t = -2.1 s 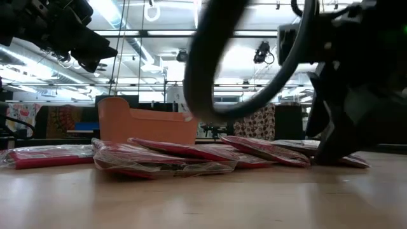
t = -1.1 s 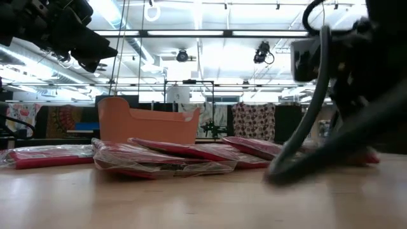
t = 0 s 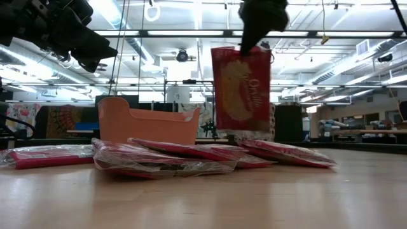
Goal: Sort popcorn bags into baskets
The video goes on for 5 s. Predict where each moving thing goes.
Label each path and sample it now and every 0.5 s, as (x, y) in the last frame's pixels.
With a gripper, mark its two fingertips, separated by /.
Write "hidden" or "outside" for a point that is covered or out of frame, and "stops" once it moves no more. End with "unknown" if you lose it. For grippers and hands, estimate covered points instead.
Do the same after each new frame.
red popcorn bag: (242, 92) (188, 68) (149, 59) (138, 73) (144, 95) hidden hidden hidden hidden hidden hidden
robot's left gripper: (117, 54)/(111, 46) (118, 44)/(112, 36) (98, 21)/(88, 11) (94, 28)/(82, 18) (94, 28)/(83, 19) (97, 34)/(87, 25) (97, 34)/(87, 25) (98, 36)/(89, 27) (103, 40)/(96, 31) stops
robot's right gripper: (243, 55)/(243, 55) (192, 36)/(192, 36) (155, 35)/(155, 35) (145, 40)/(146, 40) (161, 83)/(161, 83) (176, 96)/(179, 97) (170, 85)/(174, 85) (187, 95)/(190, 96) (243, 115)/(243, 113) (250, 127)/(249, 117) (266, 153)/(263, 135)

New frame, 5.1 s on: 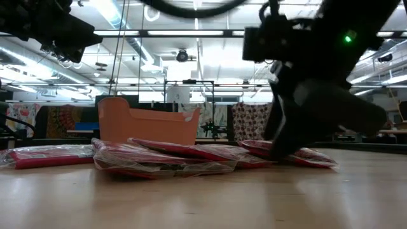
red popcorn bag: (287, 153) (298, 155) (296, 155) (261, 124) (225, 93) (196, 75) (184, 86) (180, 105) (176, 111) hidden hidden
robot's left gripper: (103, 40)/(96, 32) (103, 40)/(96, 32) (103, 40)/(96, 32) (103, 40)/(96, 32) (103, 40)/(96, 32) (103, 40)/(96, 32) (103, 40)/(96, 32) (103, 41)/(96, 32) (102, 44)/(95, 36) (102, 45)/(95, 37) (109, 54)/(104, 47)
robot's right gripper: (272, 158)/(267, 139) (282, 163)/(278, 149) (280, 157)/(280, 157) (247, 101)/(247, 101) (209, 58)/(209, 58) (191, 42)/(191, 42) (183, 61)/(183, 61) (173, 82)/(173, 82) (161, 81)/(163, 82) (167, 95)/(169, 96) (215, 115)/(217, 113)

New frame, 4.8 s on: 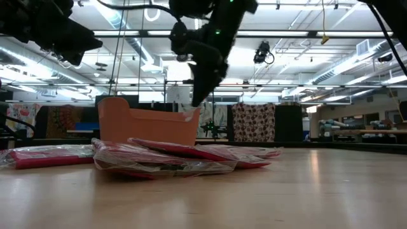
red popcorn bag: (200, 153) (200, 153) (200, 153) (200, 153) (201, 154) (201, 154) (191, 135) (178, 111) (166, 94) (159, 101) (157, 106)
red popcorn bag: (162, 161) (162, 161) (162, 161) (161, 161) (159, 161) (157, 160) (155, 160) stops
robot's left gripper: (102, 46)/(96, 38) (124, 66)/(118, 59) (162, 71)/(157, 66) (176, 115)/(159, 127) (176, 121)/(150, 141) (171, 141)/(150, 159) (163, 149)/(161, 151) (166, 96)/(166, 96) (160, 81)/(160, 82) (154, 92)/(154, 92) (154, 93)/(156, 94)
robot's right gripper: (190, 105)/(192, 106) (241, 118)/(243, 115) (255, 83)/(258, 82) (253, 78)/(256, 77) (262, 83)/(264, 82) (260, 80)/(262, 78) (258, 78)/(260, 77) (260, 80)/(260, 79) (267, 93)/(267, 91) stops

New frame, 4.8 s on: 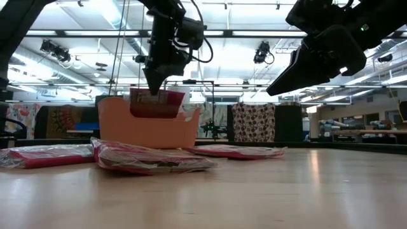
red popcorn bag: (156, 105) (158, 108) (161, 116) (161, 116) hidden hidden hidden hidden hidden hidden hidden
red popcorn bag: (153, 159) (153, 159) (153, 159) (153, 159) (153, 159) (153, 159) (153, 159) (153, 159) (153, 159) (143, 153) (142, 144)
robot's left gripper: (153, 95)/(154, 95) (156, 92)/(160, 95) (167, 95)/(170, 95) (168, 101)/(173, 101) (149, 125)/(152, 127) (159, 105)/(162, 105) (143, 93)/(133, 92) (126, 106)/(87, 113) (126, 144)/(91, 160) (106, 151)/(99, 155) (116, 120)/(115, 121)

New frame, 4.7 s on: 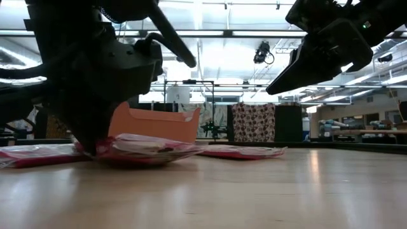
red popcorn bag: (139, 150) (144, 140) (150, 130) (156, 120) stops
red popcorn bag: (233, 152) (233, 152) (233, 152) (233, 152) (233, 152) (233, 152) (233, 152) (235, 152) (234, 150) (235, 129) (220, 90)
robot's left gripper: (97, 151)/(95, 152) (140, 91)/(140, 92) (151, 96)/(152, 97) (147, 104)/(150, 107) (190, 103)/(186, 105) (208, 123)/(199, 131) (193, 140)/(184, 151) (195, 142)/(187, 154) (193, 152)/(191, 154) (201, 119)/(200, 119) (198, 63)/(198, 63)

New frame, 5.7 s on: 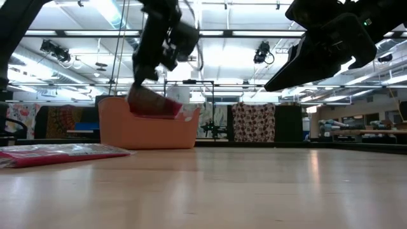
red popcorn bag: (155, 104) (151, 108) (147, 113) (145, 116) stops
red popcorn bag: (62, 155) (62, 155) (62, 155) (63, 154) (64, 154) (69, 150) (89, 136) (117, 111) (135, 82) (141, 79) (143, 107)
robot's left gripper: (137, 85)/(137, 85) (127, 102)/(127, 106) (128, 88)/(128, 87) (82, 125)/(78, 124) (74, 154)/(75, 155) (87, 158)/(87, 158) (111, 124)/(111, 124) (133, 88)/(133, 88) (143, 56)/(143, 56) (144, 53)/(144, 53) (143, 85)/(143, 86)

